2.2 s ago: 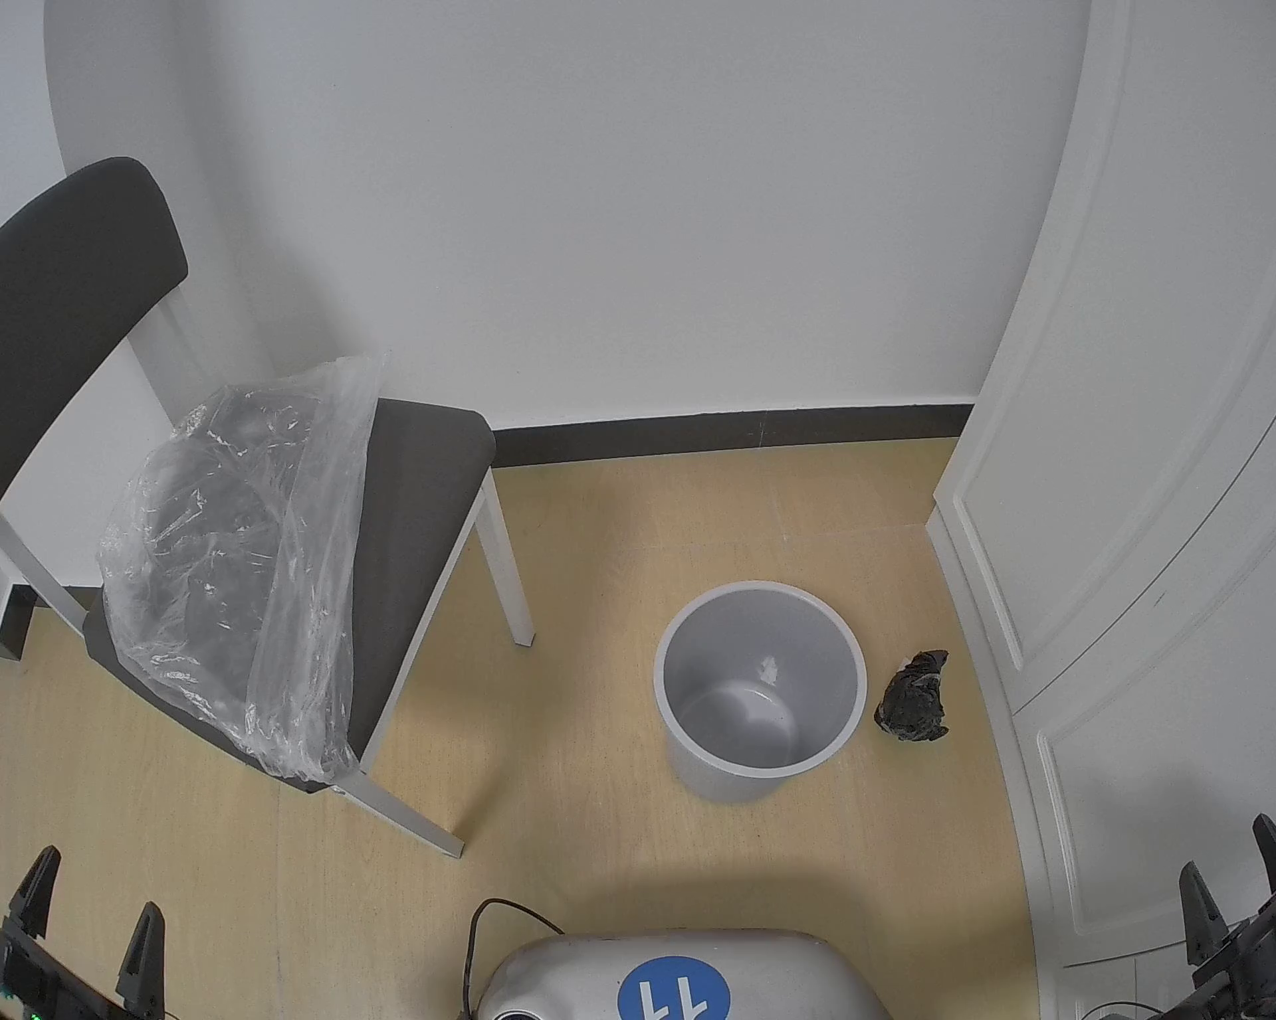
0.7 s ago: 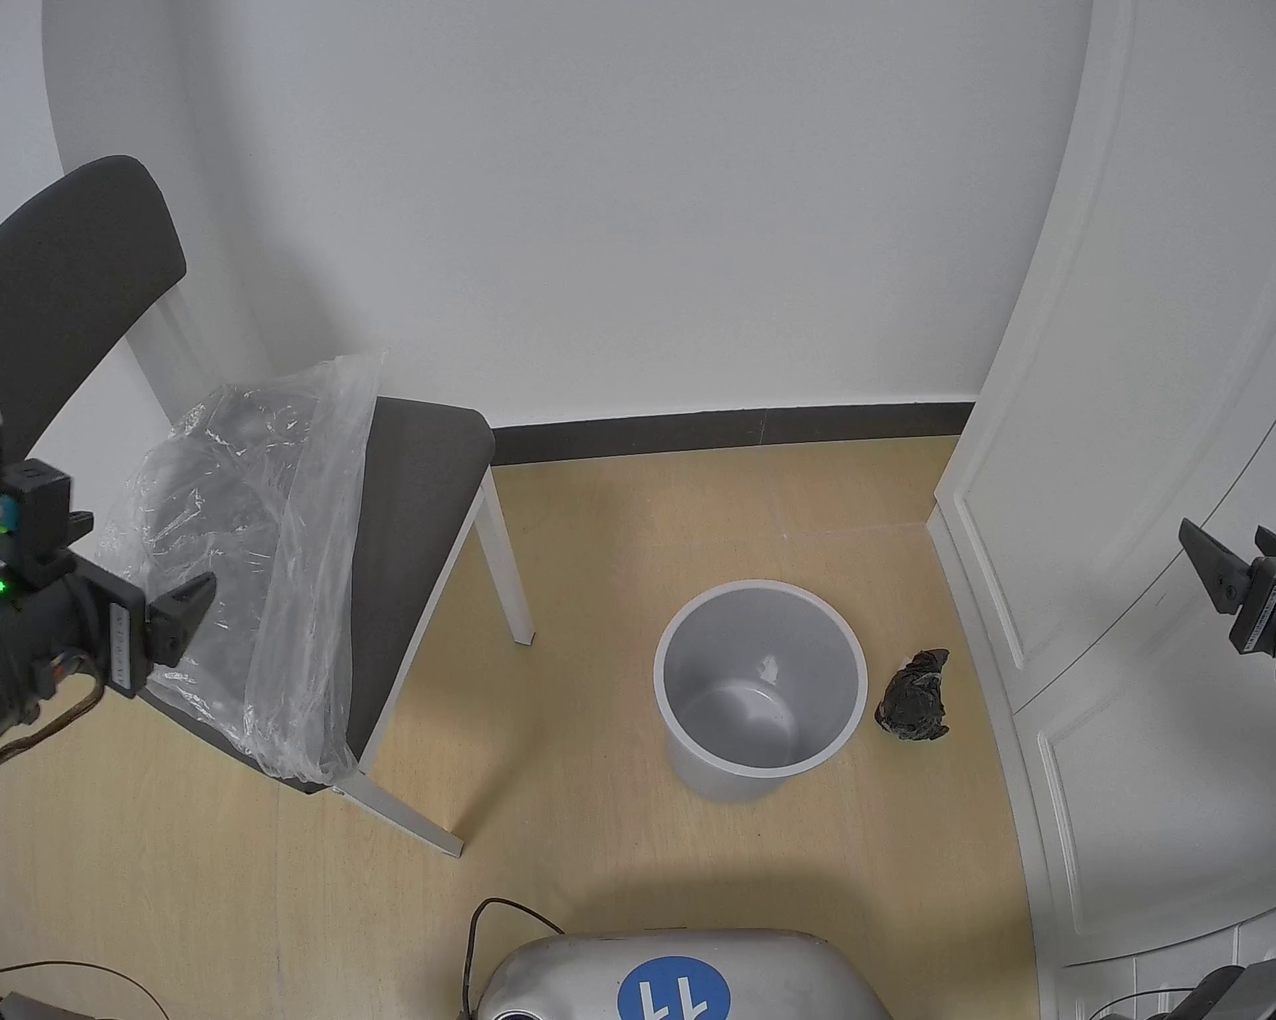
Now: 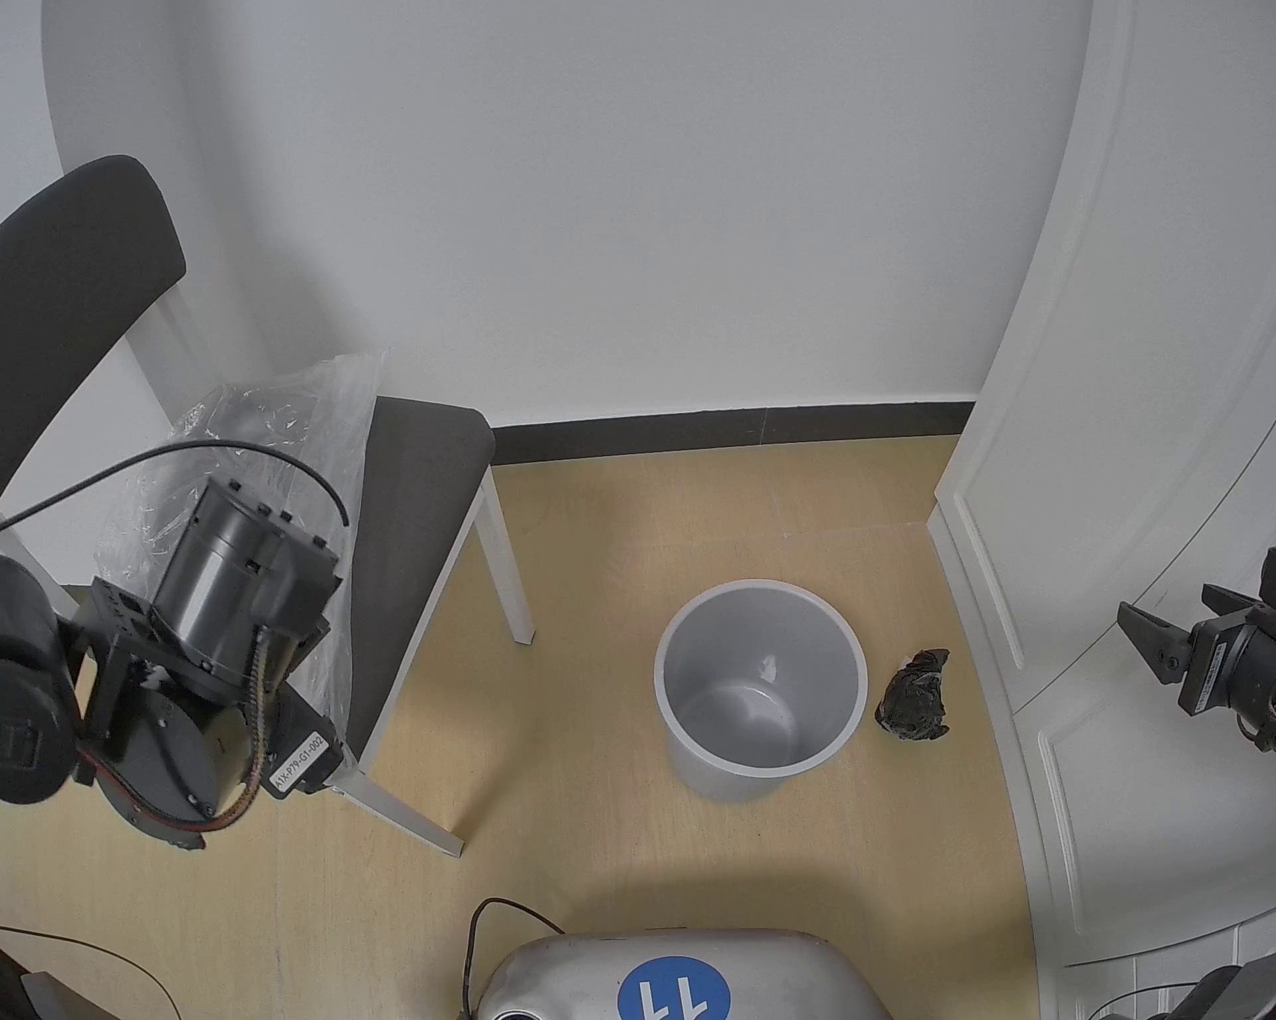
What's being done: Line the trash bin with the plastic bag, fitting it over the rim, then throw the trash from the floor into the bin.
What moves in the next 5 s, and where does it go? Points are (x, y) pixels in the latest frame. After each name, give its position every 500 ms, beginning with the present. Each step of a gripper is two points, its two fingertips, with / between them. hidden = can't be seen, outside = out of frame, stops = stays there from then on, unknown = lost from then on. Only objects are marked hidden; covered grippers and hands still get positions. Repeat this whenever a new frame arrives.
clear plastic bag: (243, 564) (243, 564) (239, 564) (227, 558) (225, 559) (223, 560) (223, 560) (222, 560) (221, 560) (220, 558) (224, 545)
robot's left gripper: (220, 613)/(322, 723) (242, 644)/(338, 747) (202, 647)/(297, 739) (98, 649)/(189, 737) (114, 650)/(202, 742) (137, 669)/(221, 764) (146, 677)/(228, 774) (147, 675)/(225, 775) (134, 666)/(207, 769) (157, 702)/(183, 739) (166, 704)/(170, 710)
robot's right gripper: (1125, 609)/(1204, 592) (1116, 619)/(1195, 600) (1115, 622)/(1194, 602) (1109, 634)/(1187, 610) (1107, 638)/(1185, 614) stops

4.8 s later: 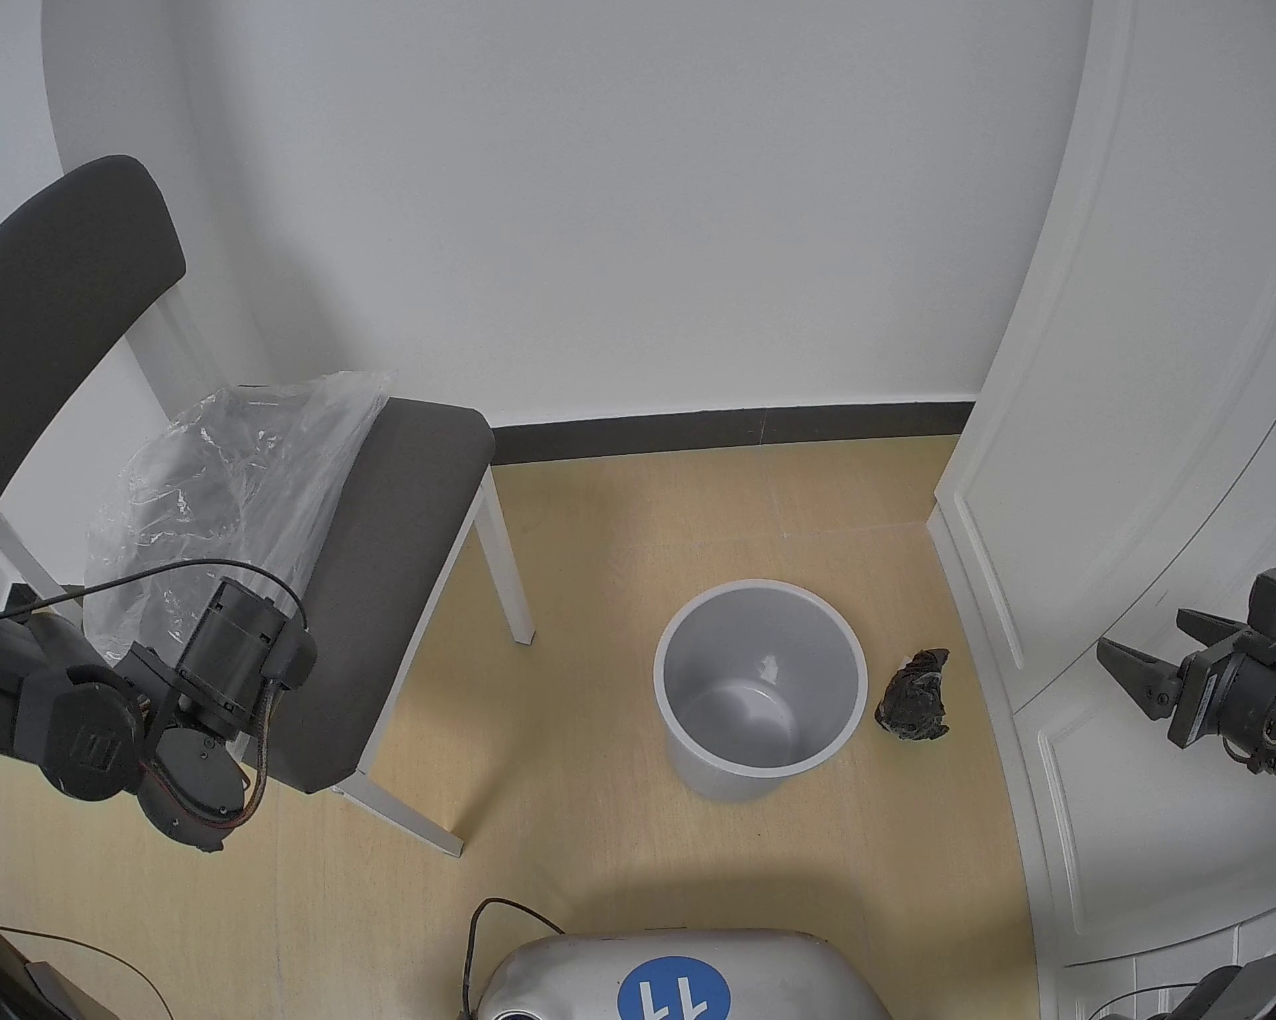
clear plastic bag: (219, 556) (231, 530) (267, 502) (310, 475) (478, 496) (646, 549) (710, 567) (717, 506) (726, 433) (720, 390) (721, 398)
robot's left gripper: (167, 716)/(171, 722) (169, 634)/(175, 639) (192, 503)/(198, 509) (260, 302)/(268, 308) (430, 285)/(440, 294) (541, 339)/(552, 351) (672, 224)/(686, 236) (711, 93)/(727, 102) (711, 50)/(728, 57) (703, 9)/(720, 15) (717, 2)/(735, 7)
robot's right gripper: (1104, 645)/(1179, 617) (1102, 643)/(1177, 616) (1090, 650)/(1166, 622) (1059, 675)/(1129, 644) (1040, 633)/(1104, 623) (1045, 568)/(1101, 579) (1019, 620)/(1077, 621) (984, 697)/(1042, 681) (982, 655)/(1017, 663) (988, 623)/(1013, 637) (982, 633)/(1003, 656)

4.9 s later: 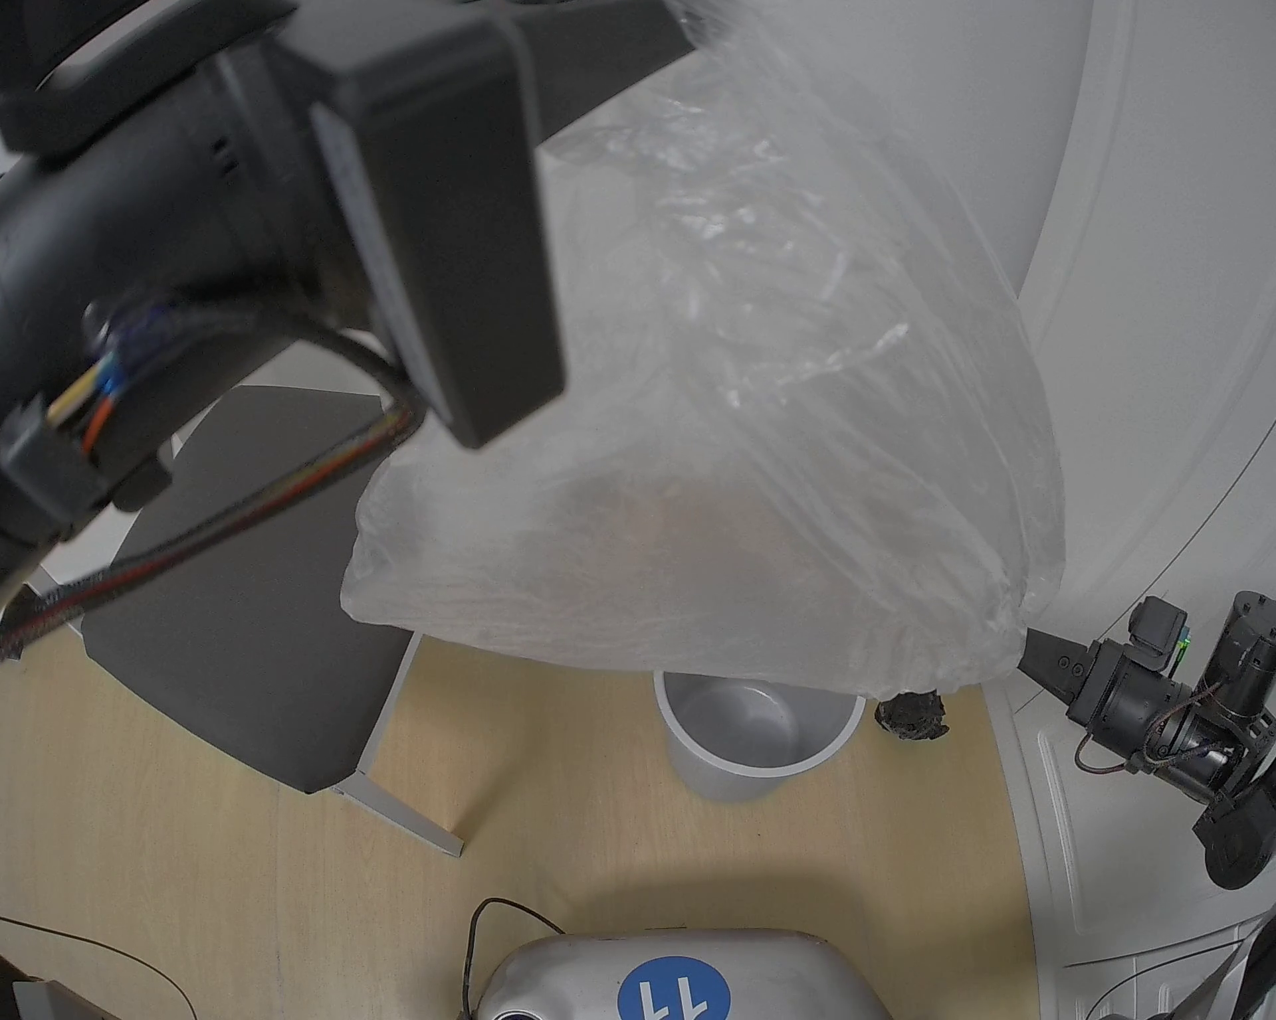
clear plastic bag: (720, 394) (725, 414) (732, 432) (736, 453) (748, 613) (748, 641) (758, 655) (756, 637) (744, 628) (742, 618) (802, 614)
robot's left gripper: (712, 2)/(730, 8) outside/(767, 1) outside (747, 48)/(765, 53) (517, 401)/(526, 406) (450, 542)/(458, 546) (471, 523)/(478, 526) (443, 531)/(450, 532) (421, 525)/(428, 527) (411, 497)/(418, 499) (541, 430)/(549, 433)
robot's right gripper: (986, 628)/(1006, 651) (977, 636)/(997, 661) (976, 644)/(995, 667) (997, 633)/(998, 635) (1051, 562)/(1051, 563) (1053, 588)/(1054, 590) (1065, 572)/(1068, 573) (1063, 584)/(1067, 583) (1080, 607)/(1085, 605) (1088, 602)/(1092, 600) (1044, 565)/(1048, 561)

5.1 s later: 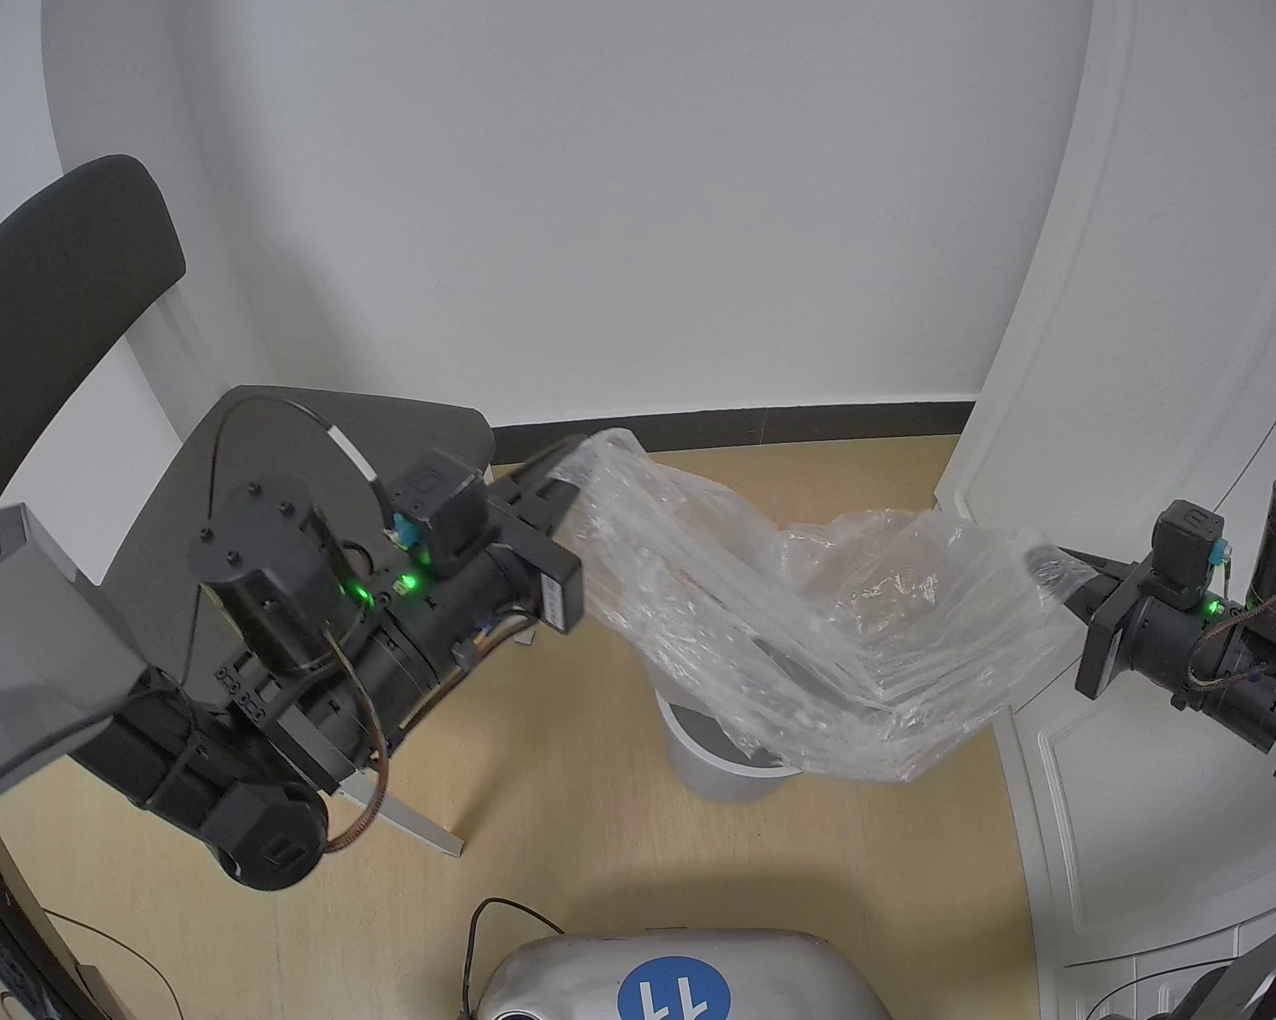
clear plastic bag: (817, 614) (833, 641) (800, 663) (797, 670) (817, 658) (827, 655) (796, 663) (764, 670) (746, 683) (733, 687) (728, 674)
robot's left gripper: (583, 453)/(590, 457) (705, 497)/(712, 501) (731, 515)/(738, 518) (753, 540)/(760, 543) (771, 514)/(778, 515) (746, 525)/(752, 526) (687, 554)/(693, 555) (663, 536)/(669, 537) (672, 561)/(677, 563) (661, 579)/(667, 581) (630, 521)/(635, 522)
robot's right gripper: (1030, 560)/(1034, 556) (929, 545)/(934, 542) (863, 572)/(867, 570) (861, 602)/(865, 601) (902, 579)/(906, 578) (903, 577)/(907, 576) (849, 620)/(853, 618) (813, 660)/(817, 658) (823, 663)/(827, 662) (807, 666)/(811, 666) (784, 614)/(788, 614)

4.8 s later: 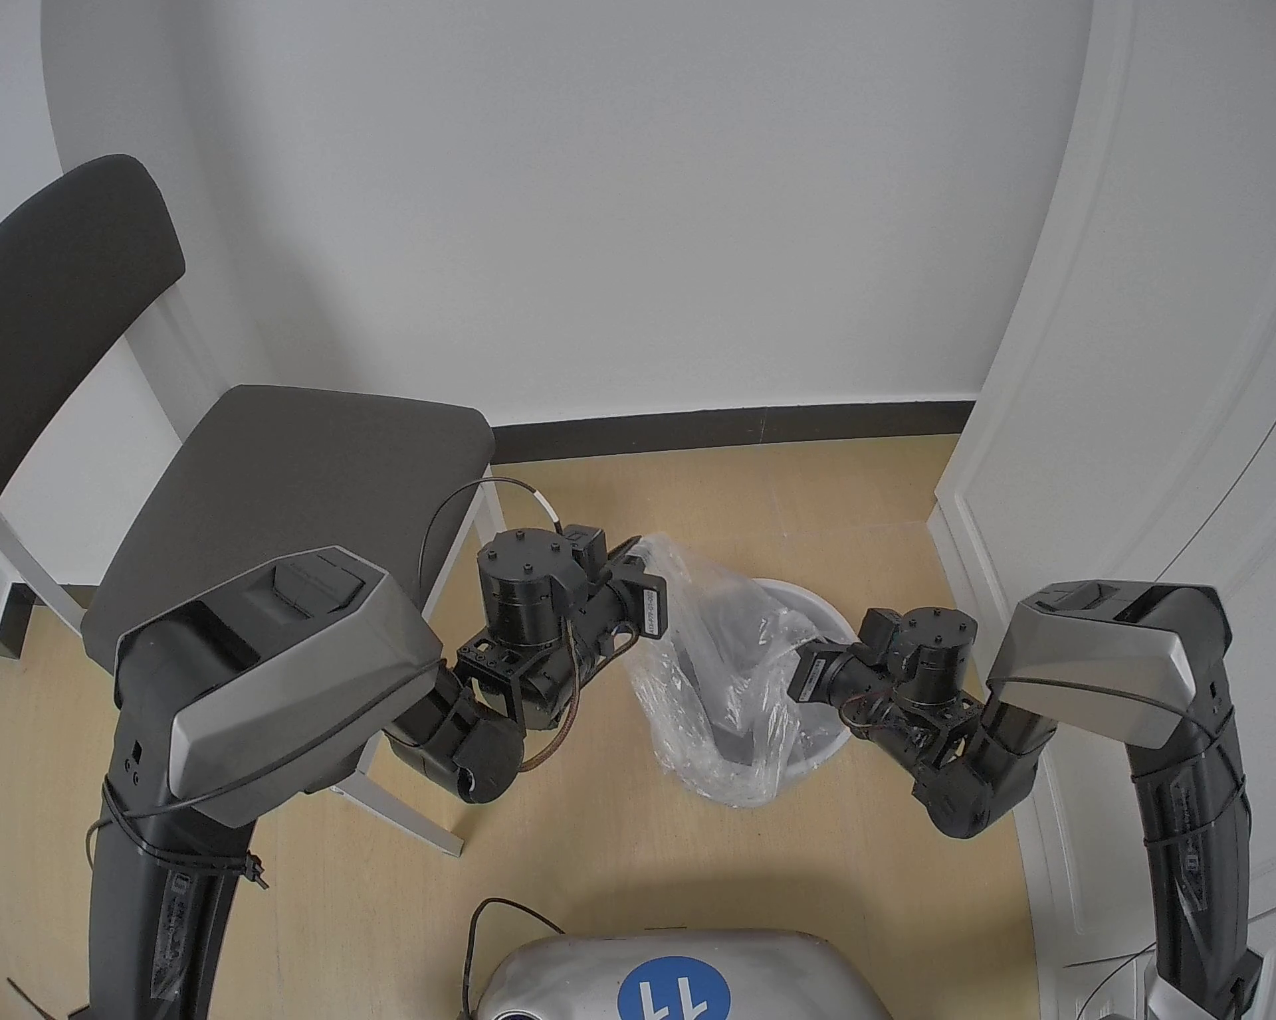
clear plastic bag: (724, 677) (734, 669) (740, 675) (746, 682) (748, 692) (750, 703) (754, 713) (755, 722) stops
robot's left gripper: (637, 547)/(643, 548) (647, 525)/(652, 525) (670, 554)/(675, 555) (664, 604)/(669, 605) (644, 620)/(649, 621) (572, 633)/(576, 635) (564, 653)/(569, 654) (567, 677)/(571, 678) (571, 683)/(576, 685) (582, 675)/(587, 677) (577, 697)/(582, 699)
robot's right gripper: (792, 631)/(796, 632) (783, 629)/(787, 629) (811, 602)/(814, 603) (809, 613)/(812, 614) (832, 636)/(835, 636) (910, 696)/(914, 695) (918, 732)/(921, 731) (908, 758)/(912, 756) (904, 774)/(907, 773) (918, 767)/(922, 766) (921, 768)/(927, 765)

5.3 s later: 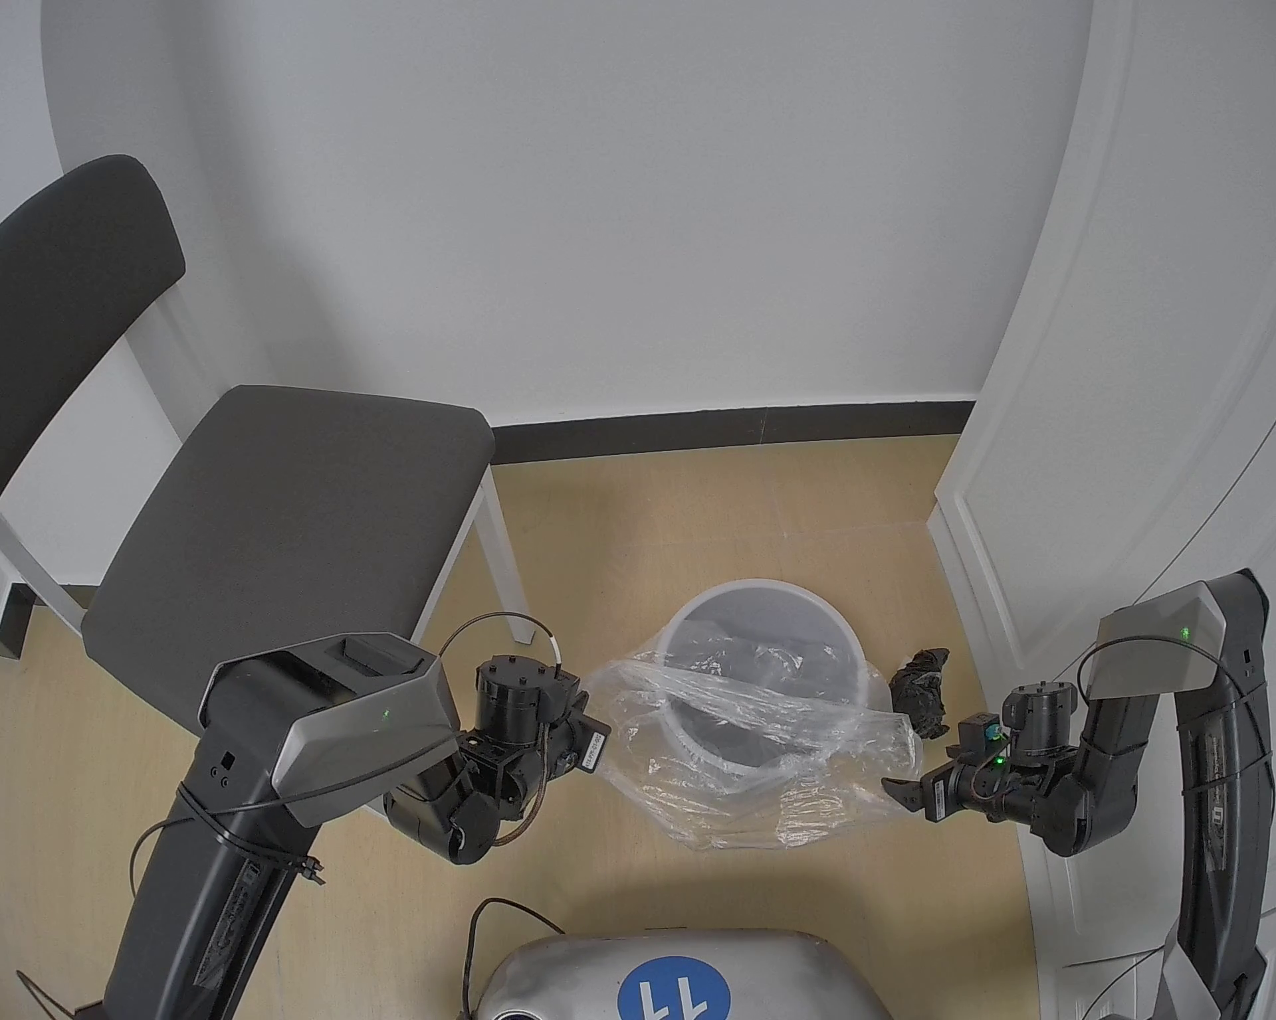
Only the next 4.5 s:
robot's left gripper: (577, 696)/(582, 698) (577, 698)/(581, 700) (575, 698)/(580, 700) (578, 687)/(582, 689) (580, 681)/(585, 683) (580, 682)/(584, 684) (579, 682)/(584, 684) (555, 671)/(608, 693) (542, 668)/(623, 702) (542, 668)/(623, 702)
robot's right gripper: (888, 784)/(949, 753) (919, 784)/(957, 753) (973, 778)/(988, 749) (967, 746)/(989, 723) (984, 730)/(1004, 708) (928, 710)/(961, 689) (869, 563)/(923, 522) (837, 563)/(921, 510) (760, 776)/(823, 689) (758, 776)/(818, 696)

